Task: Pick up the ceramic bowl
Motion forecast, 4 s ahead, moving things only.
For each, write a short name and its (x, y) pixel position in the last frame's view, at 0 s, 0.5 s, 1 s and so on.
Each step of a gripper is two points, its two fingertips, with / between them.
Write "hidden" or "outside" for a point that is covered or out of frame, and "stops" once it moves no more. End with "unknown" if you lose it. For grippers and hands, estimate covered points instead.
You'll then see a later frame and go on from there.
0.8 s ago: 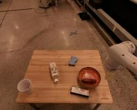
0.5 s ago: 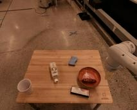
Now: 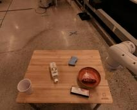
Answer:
red-brown ceramic bowl: (89, 77) (89, 77) (89, 77) (89, 77) (89, 77) (89, 77) (89, 77) (90, 76) (93, 73)
dark wrapped candy bar: (89, 81) (89, 81) (89, 81) (89, 81) (89, 81) (89, 81) (89, 81) (89, 79) (90, 73)
robot's right gripper: (105, 78)/(102, 65) (105, 78)/(102, 65) (105, 78)/(102, 65) (103, 79)/(99, 67) (99, 83)/(95, 72) (98, 87)/(93, 75) (96, 87)/(93, 79) (96, 83)/(95, 82) (96, 80)/(95, 79)

